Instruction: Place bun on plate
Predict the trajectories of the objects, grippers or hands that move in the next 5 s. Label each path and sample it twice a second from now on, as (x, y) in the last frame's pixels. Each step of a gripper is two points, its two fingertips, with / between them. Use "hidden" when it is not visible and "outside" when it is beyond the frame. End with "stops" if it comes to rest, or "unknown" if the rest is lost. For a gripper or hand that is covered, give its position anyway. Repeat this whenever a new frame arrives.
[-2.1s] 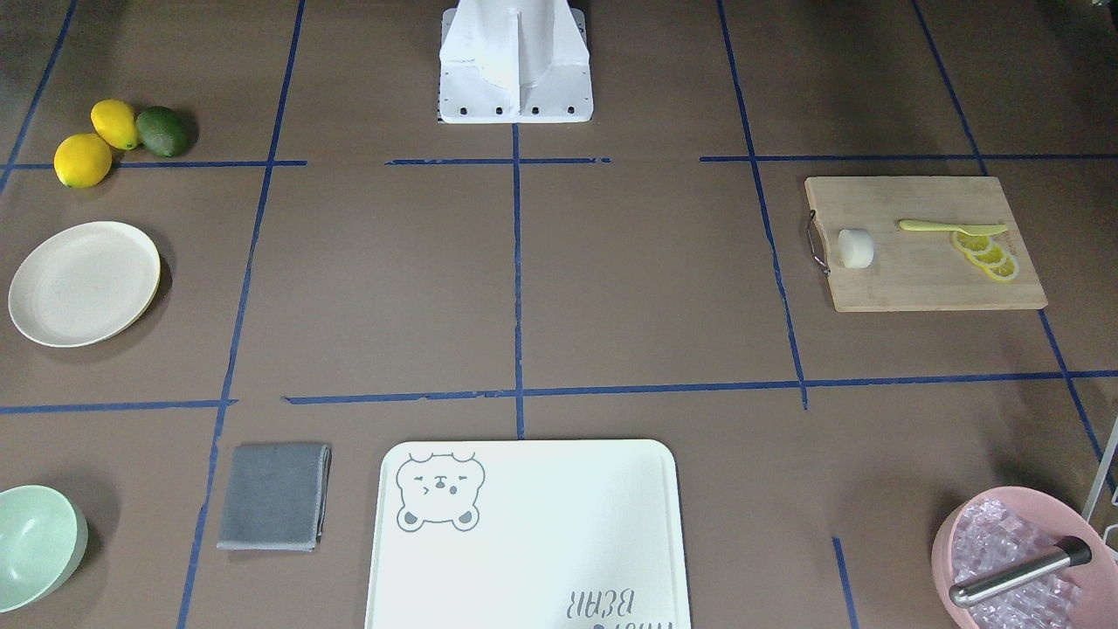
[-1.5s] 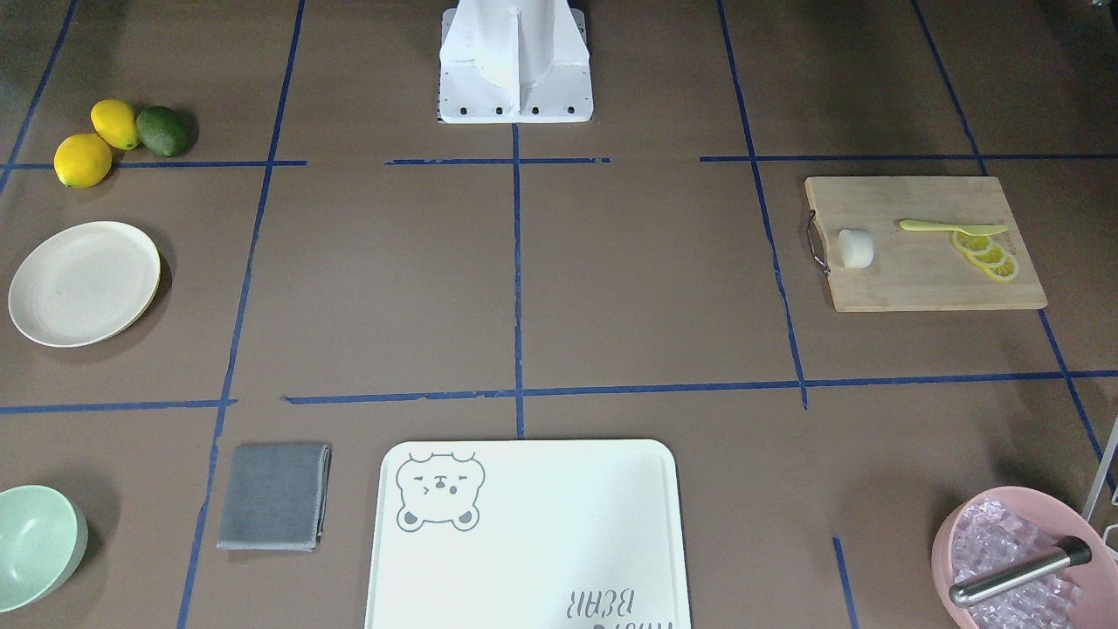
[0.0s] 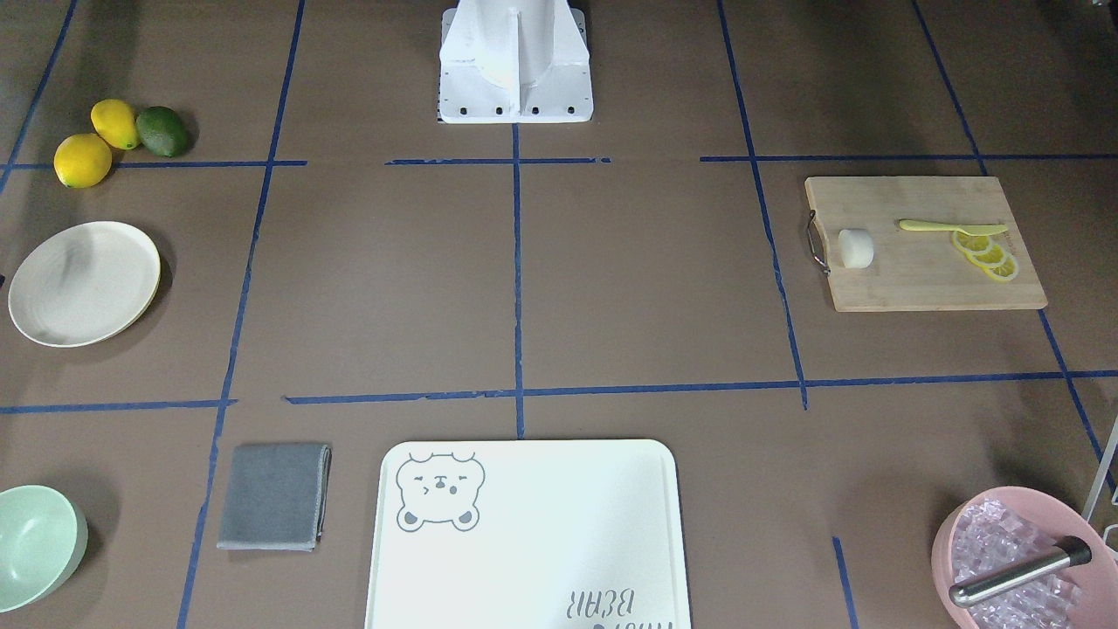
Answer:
round cream plate: (84, 283) (84, 283) (84, 283) (82, 280) (80, 277) (117, 279) (268, 300) (419, 319) (514, 285) stops
robot's right gripper: (7, 285)/outside (44, 282)/outside (46, 282)/outside (47, 283)/(10, 285) (36, 285)/(30, 285) (7, 270)/(5, 271) (93, 306)/(90, 306) (355, 318)/(353, 318) (462, 283)/(459, 283) (458, 272)/(456, 272) (458, 271)/(443, 273)

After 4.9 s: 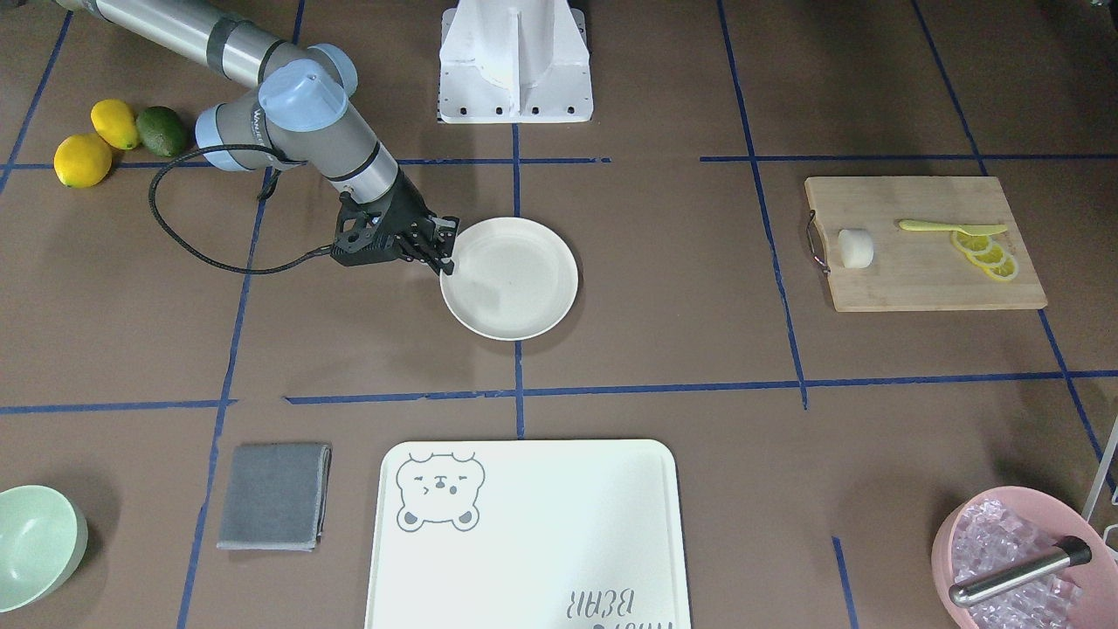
white bun: (854, 248) (854, 248) (854, 248) (854, 248) (854, 248) (854, 248) (855, 248) (858, 248) (859, 250) (855, 241) (825, 234)
robot's left gripper: outside outside outside/(1056, 202) (1004, 209)/(945, 210) (922, 224)/(867, 227) (887, 236)/(834, 240) (883, 244)/(832, 248) (877, 246)/(833, 249) (863, 249)/(841, 250) (855, 246)/(842, 247) (838, 235)/(823, 236)
robot's right gripper: (454, 272)/(447, 273) (471, 260)/(430, 266) (434, 251)/(375, 255) (309, 296)/(236, 301) (155, 307)/(73, 320) (51, 303)/outside (27, 297)/outside (26, 297)/outside (26, 297)/outside (21, 297)/outside outside

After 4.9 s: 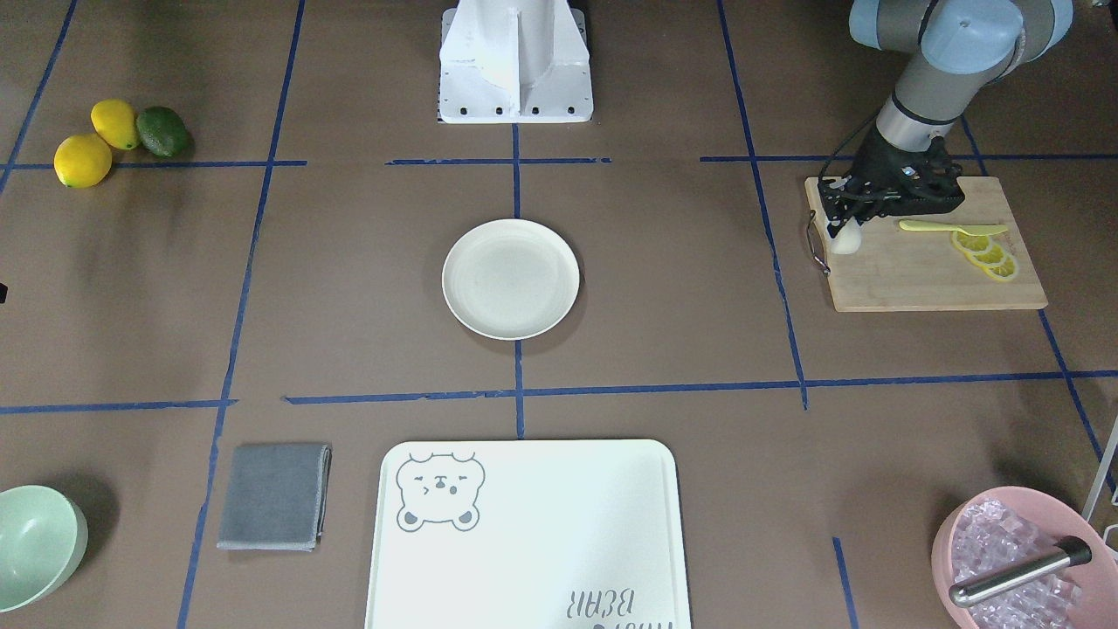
white bun: (845, 234) (752, 234) (647, 239) (554, 249) (531, 262) (507, 276) stops
robot's left gripper: (846, 234)/(833, 235) (770, 234)/(754, 236) (644, 238)/(628, 241) (549, 242)/(534, 245) (513, 261)/(498, 264) (514, 274)/(496, 277) (536, 270)/(484, 278) (549, 265)/(487, 271) (685, 252)/(618, 252) (904, 236)/(827, 227) outside/(1049, 217)
robot's right gripper: (6, 296)/outside outside outside outside outside outside outside outside outside outside outside

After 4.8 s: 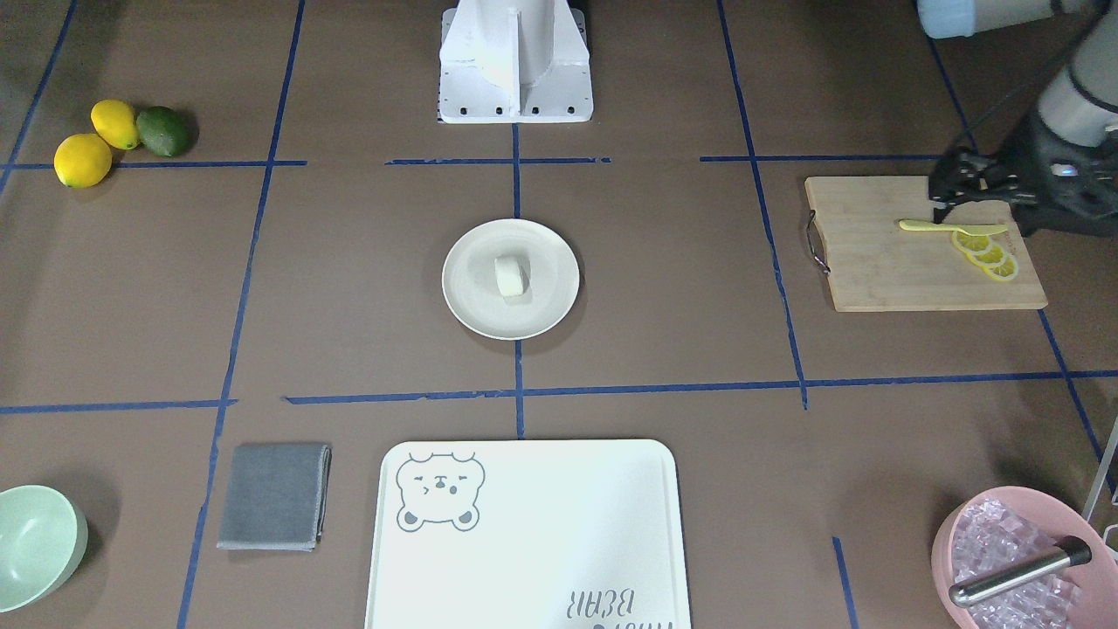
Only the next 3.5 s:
robot's left gripper: (1022, 231)/(941, 219) outside outside outside outside outside stops

